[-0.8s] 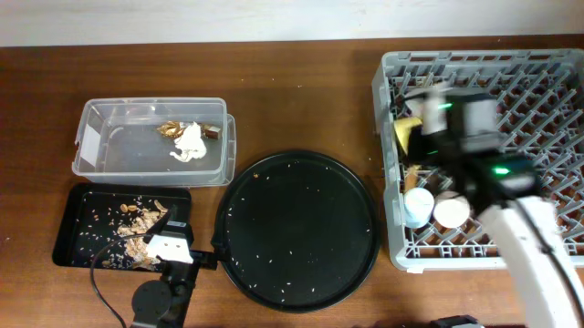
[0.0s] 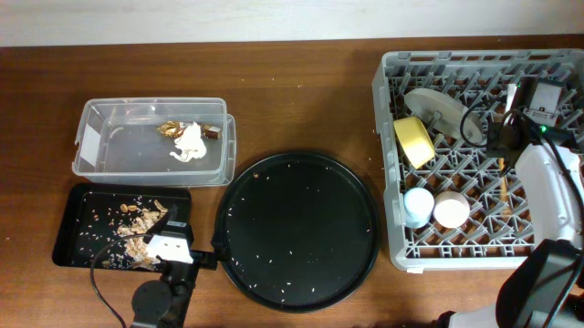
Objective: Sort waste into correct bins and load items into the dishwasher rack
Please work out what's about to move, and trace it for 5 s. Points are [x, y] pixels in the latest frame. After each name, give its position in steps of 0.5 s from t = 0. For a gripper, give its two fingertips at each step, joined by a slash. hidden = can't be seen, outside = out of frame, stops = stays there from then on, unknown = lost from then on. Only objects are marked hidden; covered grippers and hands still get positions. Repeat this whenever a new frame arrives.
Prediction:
robot's right gripper: [501, 142]/[527, 142] [391, 148]/[444, 133] [394, 204]/[447, 173] [428, 206]/[484, 198] [401, 201]/[448, 195] [397, 205]/[443, 199] stops

